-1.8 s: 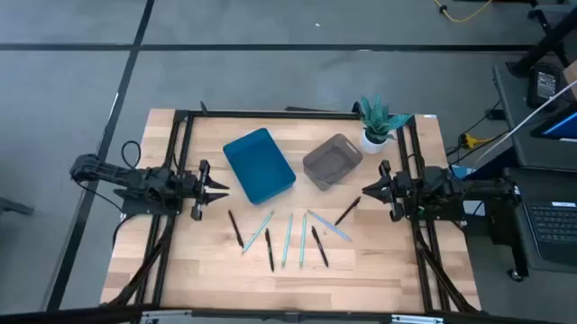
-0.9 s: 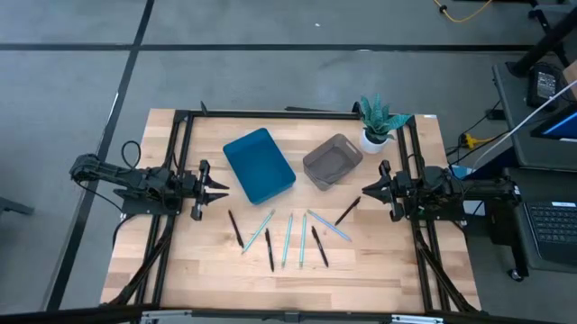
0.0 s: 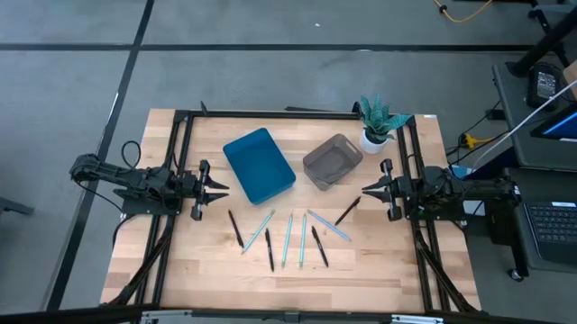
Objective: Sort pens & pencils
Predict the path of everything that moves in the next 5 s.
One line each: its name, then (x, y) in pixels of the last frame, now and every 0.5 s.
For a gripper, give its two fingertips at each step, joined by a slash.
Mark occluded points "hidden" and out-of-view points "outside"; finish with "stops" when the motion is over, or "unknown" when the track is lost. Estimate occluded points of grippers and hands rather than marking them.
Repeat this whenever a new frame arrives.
robot's left gripper: (230, 190)/(229, 195) (230, 185)/(230, 189) (222, 173)/(222, 178) (206, 170)/(204, 174) (220, 191)/(219, 196) (212, 190)/(213, 193) (207, 187)/(210, 190) stops
robot's right gripper: (362, 192)/(362, 189) (370, 179)/(370, 177) (381, 167)/(379, 166) (380, 164)/(378, 162) (314, 201)/(314, 199) (314, 220)/(315, 218) (327, 218)/(328, 216) (326, 226)/(328, 223) (322, 234)/(326, 228) (326, 232)/(329, 226) (323, 228)/(326, 222)

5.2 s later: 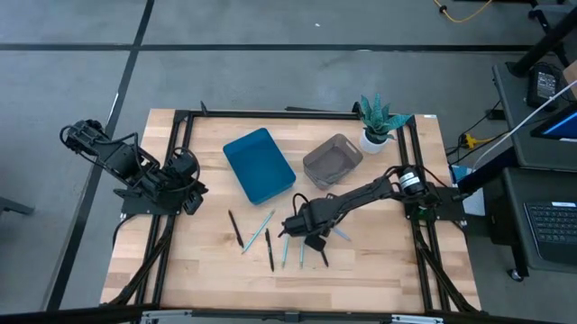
light blue pencil: (329, 226) (329, 226) (329, 226) (329, 227) (321, 225) (304, 213) (287, 188) (265, 174) (254, 181) (253, 185) (251, 185)
robot's left gripper: (205, 187)/(208, 191) (205, 187)/(208, 191) (205, 187)/(208, 191) (205, 188)/(207, 191) (206, 188)/(208, 192) (207, 192)/(210, 195) (198, 190)/(201, 193) (194, 187)/(196, 190) stops
robot's right gripper: (327, 227)/(329, 221) (327, 230)/(330, 224) (327, 230)/(328, 226) (327, 229)/(328, 228) (327, 230)/(328, 228) (300, 217)/(301, 215) (283, 188)/(284, 186) (264, 173)/(266, 170) (270, 177)/(271, 174) (258, 197)/(259, 193) (254, 207)/(257, 201)

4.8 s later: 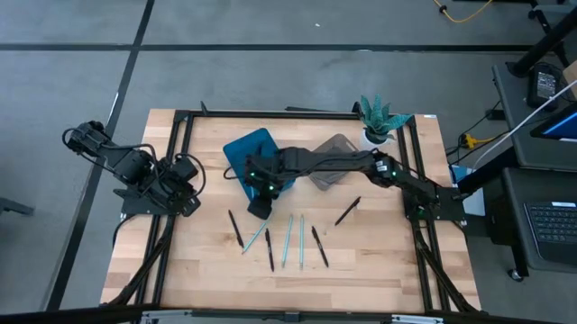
robot's right gripper: (255, 211)/(258, 206) (253, 202)/(256, 197) (253, 208)/(257, 204) (250, 207)/(254, 203) (250, 203)/(254, 199) (252, 208)/(256, 204) (251, 203)/(254, 200) (246, 204)/(249, 202) (250, 196)/(253, 194) (249, 188)/(252, 186) (281, 192)/(285, 188)

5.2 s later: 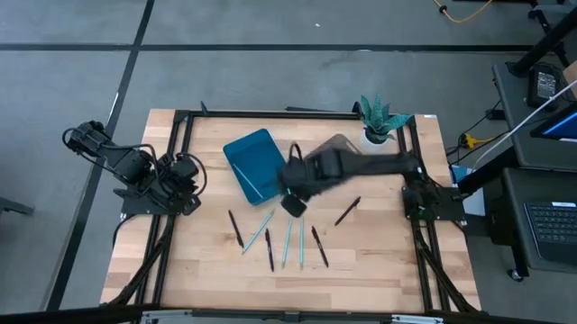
robot's right gripper: (301, 190)/(305, 185) (303, 200)/(306, 194) (303, 200)/(306, 194) (316, 223)/(319, 218) (302, 230)/(307, 227) (300, 235)/(305, 233) (296, 243)/(301, 242) (298, 246)/(303, 246) stops

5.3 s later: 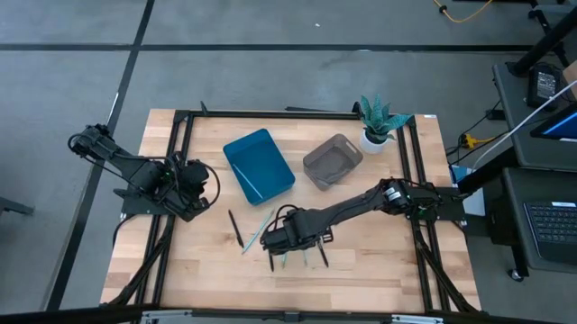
light teal pencil: (301, 239) (293, 223) (285, 208) (276, 192) (267, 178) (258, 163) (258, 162) (258, 162) (254, 164) (251, 167) (248, 169)
robot's right gripper: (301, 243)/(302, 243) (305, 236)/(306, 235) (286, 215)/(288, 214) (264, 179)/(266, 178) (259, 162)/(261, 162) (257, 167)/(258, 166) (258, 165)/(259, 165) (258, 165)/(260, 165) (258, 165)/(260, 165) (257, 165)/(260, 165) (246, 170)/(250, 169)

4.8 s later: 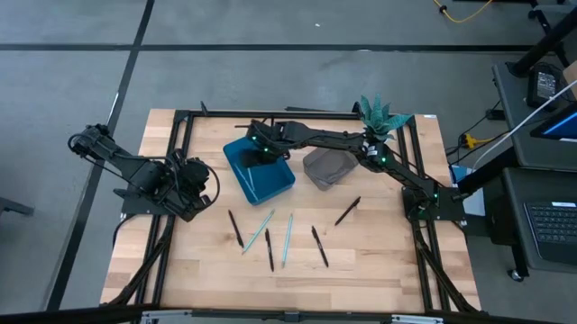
robot's left gripper: (205, 174)/(208, 178) (205, 174)/(208, 178) (208, 179)/(210, 183) (235, 213)/(235, 217) (246, 226)/(248, 230) (252, 237)/(254, 241) (258, 233)/(261, 236) (256, 234)/(258, 237) stops
robot's right gripper: (252, 165)/(256, 165) (269, 191)/(271, 190) (308, 226)/(311, 224) (312, 235)/(315, 233) (306, 185)/(308, 183) (331, 130)/(334, 128) stops

